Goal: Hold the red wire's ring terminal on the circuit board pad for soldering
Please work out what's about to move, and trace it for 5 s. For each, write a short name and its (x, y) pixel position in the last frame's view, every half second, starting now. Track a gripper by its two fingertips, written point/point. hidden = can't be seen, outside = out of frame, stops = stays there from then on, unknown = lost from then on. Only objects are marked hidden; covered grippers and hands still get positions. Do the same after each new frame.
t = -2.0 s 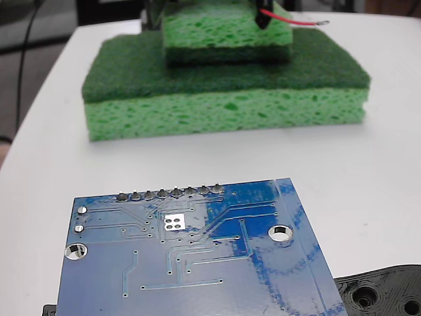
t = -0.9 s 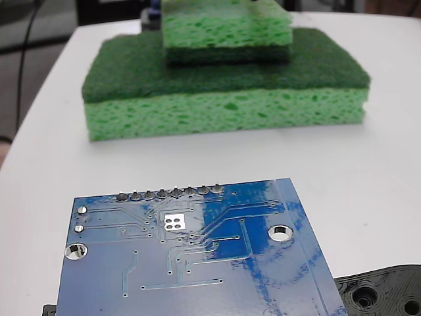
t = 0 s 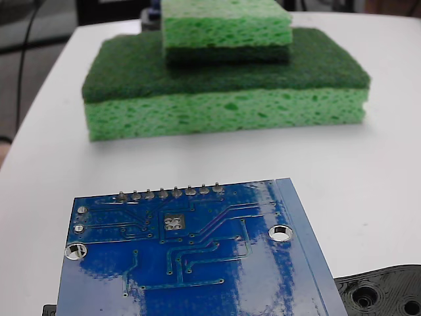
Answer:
red wire with ring terminal: hidden (58, 97) (138, 135) (142, 174) (145, 186) (148, 183) (148, 191) (148, 194) stops
black robot gripper: outside (82, 66)/(0, 41) (145, 90)/(14, 66) (145, 120)/(14, 90) (147, 127)/(16, 92) (151, 123)/(17, 84) (151, 131)/(17, 90) (151, 134)/(17, 93) (151, 137)/(16, 95) stops

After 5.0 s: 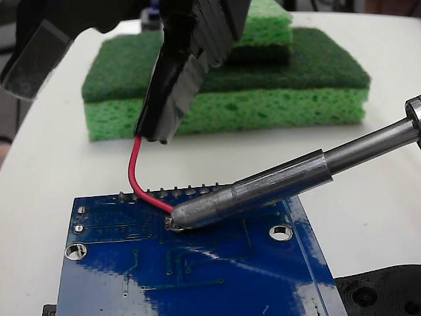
red wire with ring terminal: (148, 197) (148, 197) (149, 195) (173, 68) hidden hidden hidden (308, 6) (305, 14) (301, 20) (295, 20)
black robot gripper: (151, 140)/(16, 97) (151, 140)/(16, 97) (153, 138)/(17, 95) (164, 39)/(16, 18) outside (253, 6)/(134, 7) outside (272, 15)/(157, 13) (271, 21)/(158, 19) (269, 26)/(158, 25) (264, 26)/(153, 26)

